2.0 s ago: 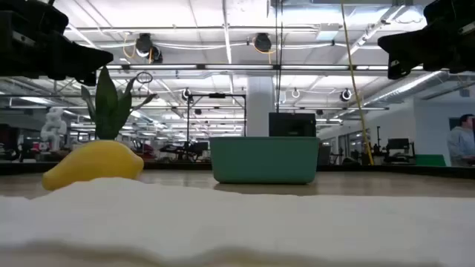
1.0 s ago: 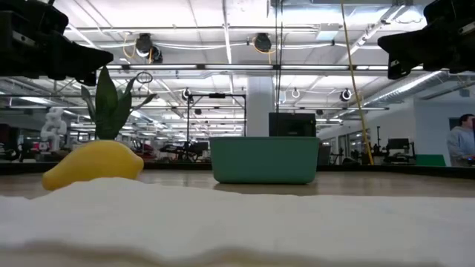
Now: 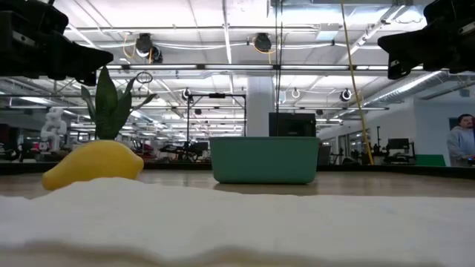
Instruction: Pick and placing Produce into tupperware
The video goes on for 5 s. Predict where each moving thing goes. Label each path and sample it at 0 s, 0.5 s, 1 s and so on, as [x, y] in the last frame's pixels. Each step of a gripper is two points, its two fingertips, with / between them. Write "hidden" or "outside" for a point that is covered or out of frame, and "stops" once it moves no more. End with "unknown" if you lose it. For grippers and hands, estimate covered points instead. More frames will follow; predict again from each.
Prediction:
robot's left gripper: [112, 58]/[111, 57] [112, 58]/[111, 57] [112, 58]/[111, 57] [112, 58]/[111, 57] [112, 58]/[111, 57] [112, 54]/[111, 53] [112, 42]/[111, 41] [109, 23]/[108, 21] [118, 38]/[117, 36] [128, 20]/[127, 19] [143, 26]/[143, 25]
robot's right gripper: [377, 43]/[377, 43] [377, 43]/[377, 43] [377, 44]/[377, 44] [377, 44]/[377, 44] [377, 43]/[377, 43] [377, 43]/[377, 43] [371, 48]/[371, 48] [364, 56]/[364, 56] stops

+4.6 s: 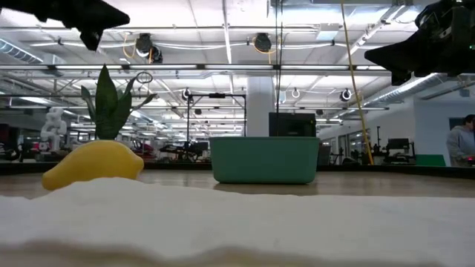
robot's left gripper: [133, 22]/[133, 21] [140, 31]/[140, 30] [138, 54]/[137, 54] [160, 81]/[156, 82] [174, 86]/[141, 89] [161, 104]/[115, 110] [121, 140]/[68, 142] [137, 138]/[87, 145] [127, 146]/[75, 151] [131, 156]/[78, 165] [141, 160]/[90, 172]

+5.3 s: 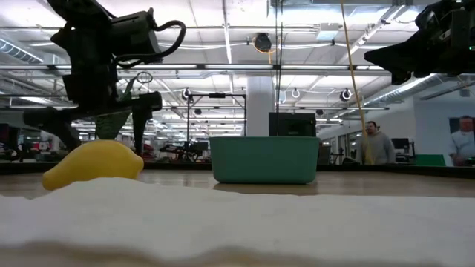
green lime: hidden hidden hidden hidden hidden hidden hidden hidden [135, 147] [174, 96] [218, 47]
robot's left gripper: [140, 160]/[87, 172] [144, 166]/[89, 175] [142, 168]/[89, 173] [138, 170]/[86, 174] [134, 171]/[83, 175] [135, 171]/[86, 175] [130, 171]/[92, 175] [128, 171]/[97, 174] [143, 158]/[116, 161] [188, 102]/[173, 95] [225, 53]/[225, 34]

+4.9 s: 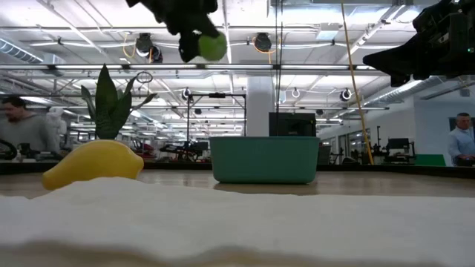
green lime: [212, 46] [240, 53] [268, 61] [259, 80] [249, 115] [250, 131] [257, 134] [259, 135] [258, 139] hidden hidden
robot's left gripper: [221, 56]/[220, 38] [254, 55]/[253, 33] [274, 72]/[271, 51] [266, 89]/[258, 76] [256, 124]/[240, 115] [261, 142]/[239, 137] [268, 140]/[244, 138] [269, 144]/[246, 140] [263, 154]/[241, 149] [253, 171]/[230, 169] [255, 173]/[227, 170]

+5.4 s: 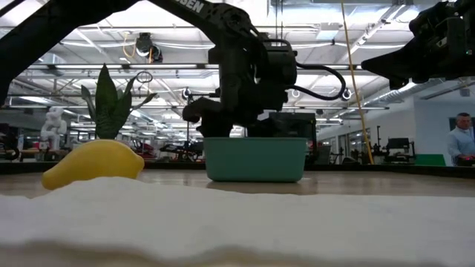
robot's left gripper: [255, 173]/[225, 173] [255, 173]/[226, 172] [256, 169]/[227, 168] [253, 141]/[227, 139] [229, 111]/[219, 109] [225, 106]/[224, 106] [229, 10]/[229, 10] outside outside [174, 7]/[174, 7] [166, 20]/[166, 20]

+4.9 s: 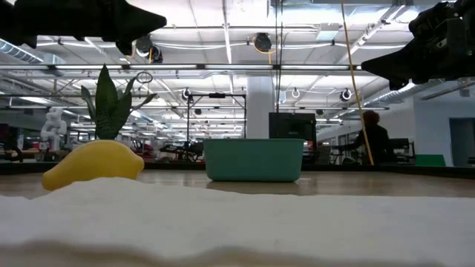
robot's left gripper: [166, 20]/[166, 20] [166, 22]/[166, 21] [166, 22]/[166, 21] [166, 29]/[165, 28] [167, 32]/[167, 31] [167, 32]/[167, 31] [167, 32]/[167, 31] [167, 23]/[167, 22] stops
robot's right gripper: [361, 65]/[361, 65] [361, 65]/[361, 65] [361, 62]/[361, 62] [361, 50]/[361, 50] [361, 53]/[361, 53] [361, 50]/[361, 50] [362, 42]/[362, 42] [362, 42]/[362, 42] [361, 61]/[361, 61] [342, 55]/[342, 55] [306, 68]/[307, 74]

